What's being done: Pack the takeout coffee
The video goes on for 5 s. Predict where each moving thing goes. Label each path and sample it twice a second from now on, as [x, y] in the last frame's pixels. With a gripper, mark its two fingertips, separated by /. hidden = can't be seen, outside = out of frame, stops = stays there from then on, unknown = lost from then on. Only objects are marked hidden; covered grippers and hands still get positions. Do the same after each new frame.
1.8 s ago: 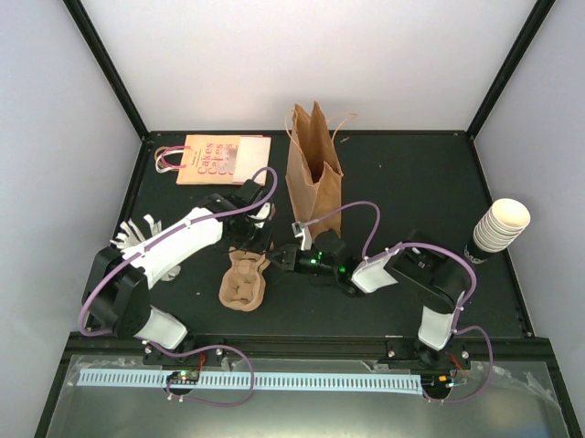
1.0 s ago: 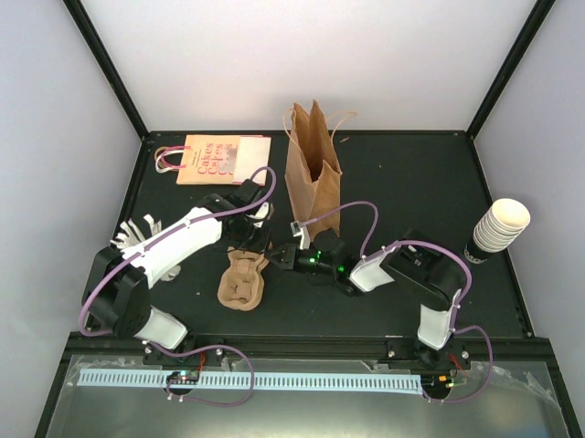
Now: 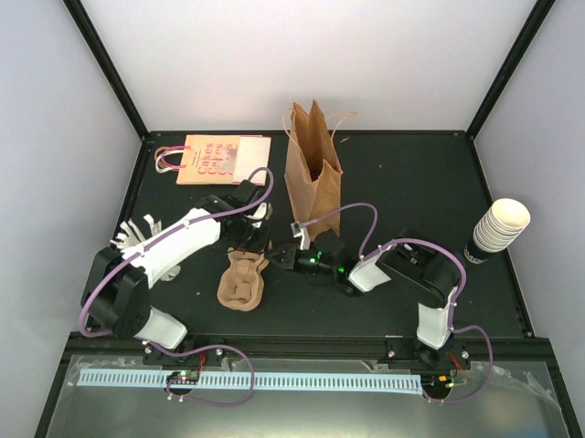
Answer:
right gripper: [265, 255]/[265, 258] [265, 255]/[265, 258] [265, 255]/[265, 258] [265, 256]/[265, 259] [272, 256]/[272, 260] [279, 257]/[279, 261] [278, 256]/[278, 260] [272, 257]/[272, 261] stops

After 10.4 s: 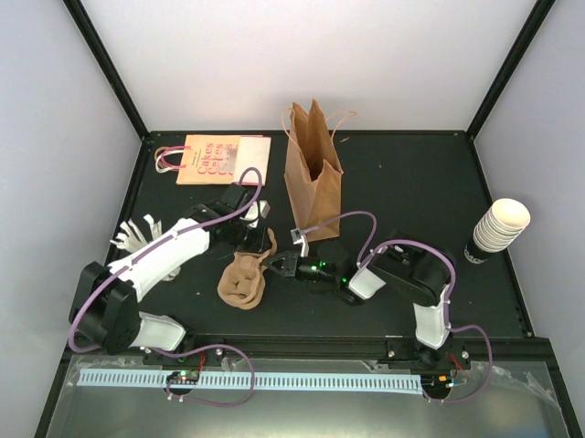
left gripper: [255, 254]/[264, 253] [256, 254]/[265, 252] [256, 254]/[265, 252] [257, 258]/[266, 256] [259, 262]/[267, 260] [259, 265]/[267, 263] stops
right gripper: [262, 261]/[262, 265] [262, 261]/[262, 265] [263, 261]/[263, 265] [270, 261]/[270, 264] [278, 260]/[278, 264] stops

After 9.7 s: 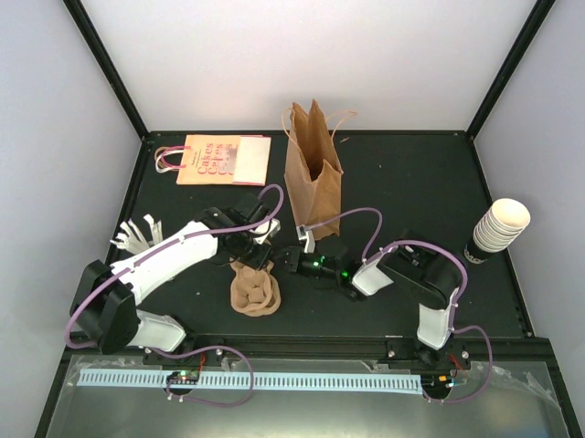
brown pulp cup carrier: [251, 272] [251, 271] [253, 269] [256, 269] [259, 266] [263, 265] [267, 265] [266, 267] [265, 271] stops
left gripper: [256, 270]/[264, 268] [256, 269]/[264, 267] [257, 266]/[267, 257] [254, 269]/[269, 254] [258, 265]/[272, 251] [269, 254]/[274, 250] [270, 254]/[273, 250] [270, 255]/[274, 253] [271, 259]/[274, 256] [271, 260]/[275, 256] [269, 267]/[273, 263]
right gripper: [271, 255]/[271, 259] [271, 253]/[271, 257] [279, 264]/[279, 268] [280, 264]/[280, 269] [280, 256]/[280, 260] [278, 247]/[278, 252] [279, 248]/[279, 254] [283, 256]/[284, 262] [281, 262]/[282, 267] stops

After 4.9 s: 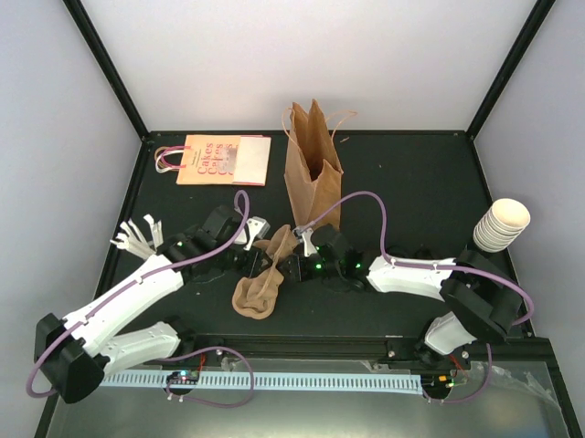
left gripper: [269, 266]/[272, 262] [274, 273]/[277, 268] [276, 279]/[278, 275] [277, 280]/[278, 274] [276, 277]/[278, 272] [279, 286]/[281, 279] stops
right gripper: [277, 265]/[279, 270] [275, 264]/[277, 269] [273, 263]/[275, 268] [280, 254]/[281, 260] [288, 253]/[289, 259] [290, 257]/[291, 263] [295, 262]/[296, 267] [296, 266]/[297, 270] [294, 267]/[295, 272] [293, 273]/[294, 277] [292, 277]/[293, 281]

